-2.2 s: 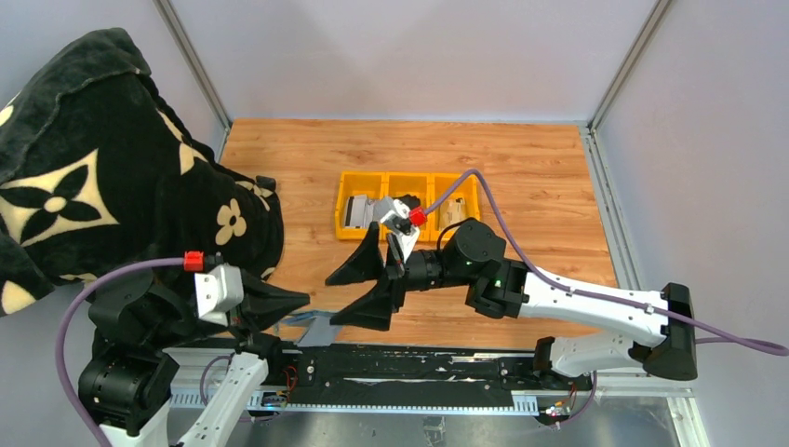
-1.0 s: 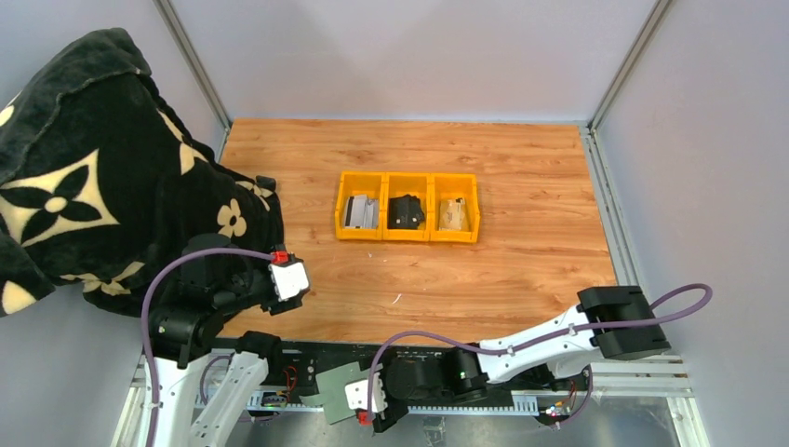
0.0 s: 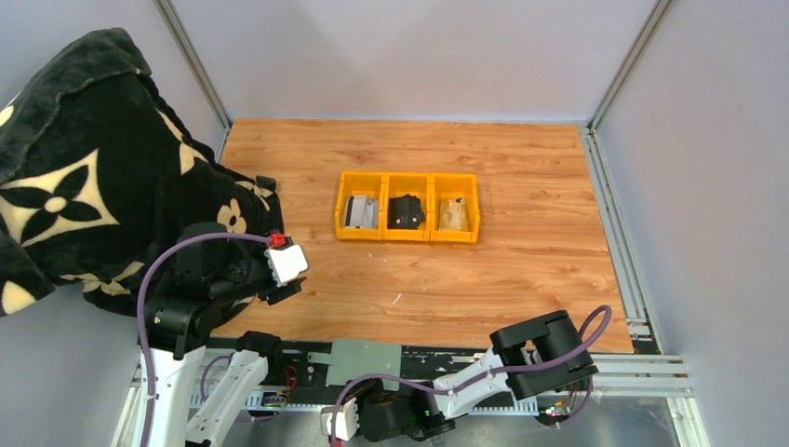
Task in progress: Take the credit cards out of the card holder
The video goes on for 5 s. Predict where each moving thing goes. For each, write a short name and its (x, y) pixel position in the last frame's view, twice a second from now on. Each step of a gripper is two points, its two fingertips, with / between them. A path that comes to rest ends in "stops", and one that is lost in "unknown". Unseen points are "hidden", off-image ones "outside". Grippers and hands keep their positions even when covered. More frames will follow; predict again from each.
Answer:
green card holder: (364, 364) (366, 336) (368, 308) (360, 303) (358, 282) (359, 268) (359, 271) (359, 271) (358, 268) (359, 267) (363, 264)
robot's left gripper: (296, 248)/(307, 276) (313, 265)/(320, 292) (333, 275)/(331, 318) (337, 285)/(335, 301) (341, 278)/(341, 279) (349, 266)/(349, 266) stops
robot's right gripper: (346, 383)/(346, 383) (356, 312)/(356, 312) (358, 292)/(358, 292) (343, 289)/(343, 289) (342, 282)/(345, 272) (378, 287)/(381, 268) (383, 297)/(383, 276) (379, 291)/(381, 265) (372, 286)/(378, 257) (364, 282)/(376, 253) (364, 261)/(386, 238)

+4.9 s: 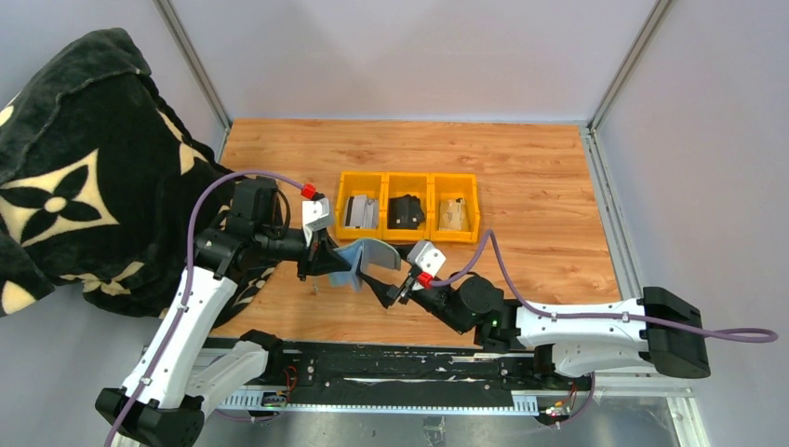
green card holder: (362, 263) (365, 268) (364, 274) (354, 258) (352, 263) (361, 239) (370, 212) (370, 204) (366, 205) stops
black credit card: hidden hidden hidden (353, 254) (355, 267) (356, 241) (356, 213) (355, 204) stops
robot's left gripper: (351, 267)/(351, 267) (351, 271)/(351, 271) (352, 272)/(352, 272) (350, 253)/(350, 291) (346, 256)/(347, 299) (350, 240)/(356, 269) (356, 210)/(370, 226) (357, 208)/(363, 218) (354, 203)/(358, 208) (355, 206)/(355, 207) (349, 203)/(349, 203)
robot's right gripper: (361, 269)/(381, 242) (374, 254)/(398, 232) (373, 273)/(398, 242) (379, 266)/(379, 266) (381, 260)/(381, 260) (376, 254)/(376, 254) (378, 219)/(378, 219) (381, 210)/(381, 210) (377, 214)/(377, 214) (382, 213)/(384, 210) (409, 189)/(416, 184)

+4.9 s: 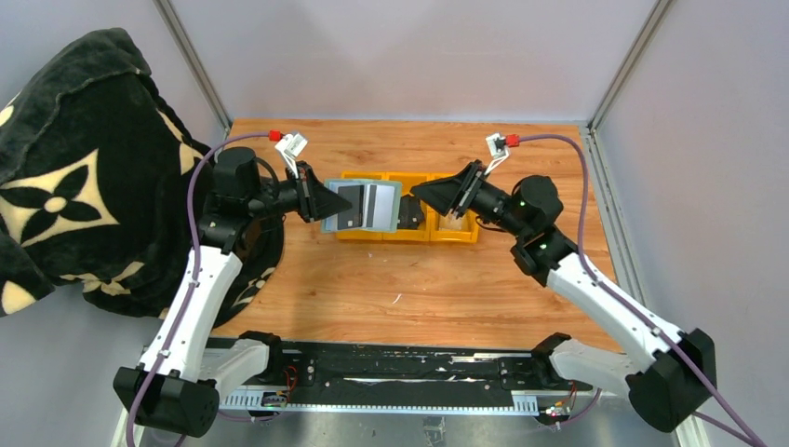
black credit card: (350, 206) (352, 209) (352, 209) (349, 206) (351, 210) (354, 213) (354, 213) (359, 216) (363, 217) stops
silver credit card with black stripe: (380, 207) (382, 210) (382, 209) (379, 208) (378, 215) (381, 217) (380, 218) (385, 221) (389, 222) stops
robot's right gripper: (412, 188)/(419, 185) (368, 217)/(373, 213) (362, 215)/(364, 212) (358, 211)/(358, 211) (363, 214)/(363, 214) (368, 218)/(368, 218) (365, 214)/(365, 213) (372, 216)/(372, 216) (376, 219)/(376, 219) (380, 218)/(380, 218) (377, 213)/(377, 213)

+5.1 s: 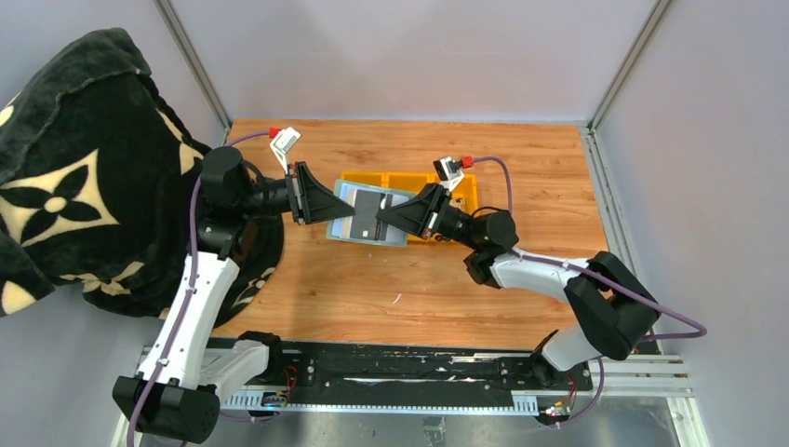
green card holder: (370, 214) (371, 215) (370, 215) (368, 213) (360, 210) (357, 213) (357, 214) (362, 209) (366, 199) stops
black credit card: (366, 215) (376, 219) (382, 220) (407, 214) (429, 202) (412, 205) (408, 212) hidden hidden hidden hidden
silver credit card with black stripe: (392, 219) (394, 220) (393, 220) hidden (379, 214) (376, 218) (377, 219) (382, 213) (385, 203) stops
robot's left gripper: (354, 209)/(354, 209) (355, 211)/(355, 211) (354, 211)/(354, 211) (353, 210)/(353, 210) (346, 207)/(346, 207) (345, 210)/(346, 210) (344, 213)/(345, 213) (346, 206)/(346, 207) (350, 193)/(350, 193) stops
robot's right gripper: (377, 212)/(377, 212) (388, 216)/(388, 216) (380, 215)/(380, 215) (419, 203)/(419, 203) (434, 196)/(434, 196) (401, 192)/(401, 192) (399, 201)/(403, 202) (387, 180)/(411, 179) (396, 223)/(396, 214) (396, 228)/(391, 216) (390, 229)/(387, 211)

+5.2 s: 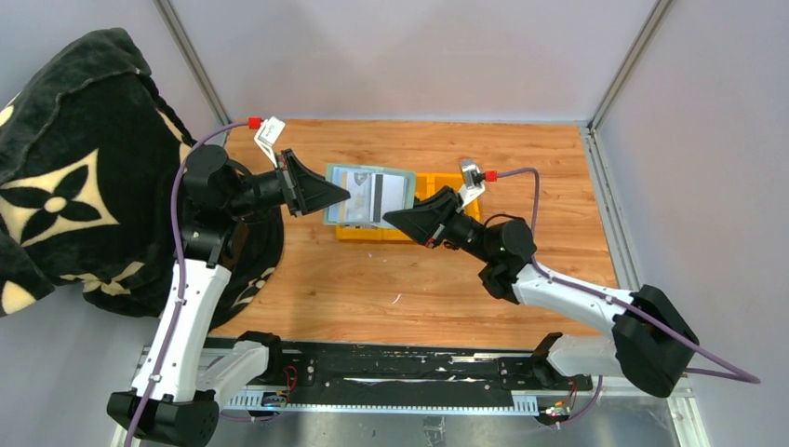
green card holder: (369, 196) (355, 203) (348, 240) (343, 254) (353, 241) (353, 240) (362, 248) (362, 259) (362, 252) (370, 250) (370, 265)
silver credit card with black stripe: (388, 199) (370, 198) hidden hidden hidden hidden hidden hidden (361, 248) (367, 248) (366, 265)
robot's left gripper: (349, 192)/(349, 192) (335, 189)/(350, 211) (353, 220)/(359, 252) (359, 246)/(359, 246) (363, 225)/(363, 225) (356, 232)/(359, 241) (359, 257)/(360, 260) (361, 261)/(361, 262) (361, 251)/(361, 252) (358, 252)/(360, 267) (362, 260)/(362, 260)
robot's right gripper: (384, 214)/(384, 213) (376, 211)/(376, 211) (366, 250)/(366, 250) (361, 260)/(361, 250) (366, 231)/(366, 229) (358, 229)/(358, 229) (361, 237)/(361, 237) (361, 254)/(361, 253) (373, 269)/(373, 264) (376, 243)/(376, 243) (384, 268)/(384, 268)

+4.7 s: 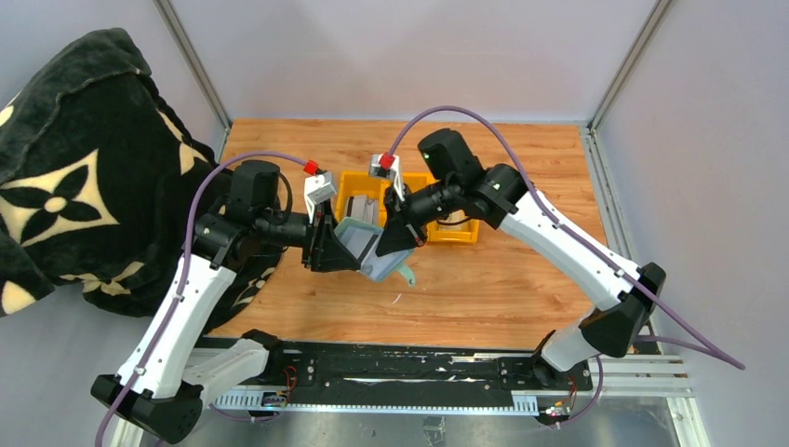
green card holder: (372, 249) (369, 264) (366, 241) (366, 218) (366, 216) (366, 221) (354, 217) (349, 218) (348, 221) stops
silver credit card with black stripe: (369, 248) (365, 264) (364, 244) (367, 221) (367, 219) (381, 218) (412, 200) hidden hidden hidden hidden
robot's left gripper: (360, 253)/(361, 265) (363, 261)/(363, 262) (361, 238)/(361, 238) (360, 213)/(360, 213) (360, 211)/(360, 211) (360, 219)/(360, 219) (349, 213)/(349, 213) (339, 216)/(339, 216) stops
robot's right gripper: (377, 251)/(377, 250) (383, 270)/(384, 269) (400, 224)/(410, 208) (387, 223)/(390, 213) (371, 226)/(370, 224) (379, 230)/(379, 230) (424, 201)/(424, 201) (386, 210)/(386, 210) (361, 205)/(361, 205) (350, 209)/(356, 211) (353, 191)/(367, 195)

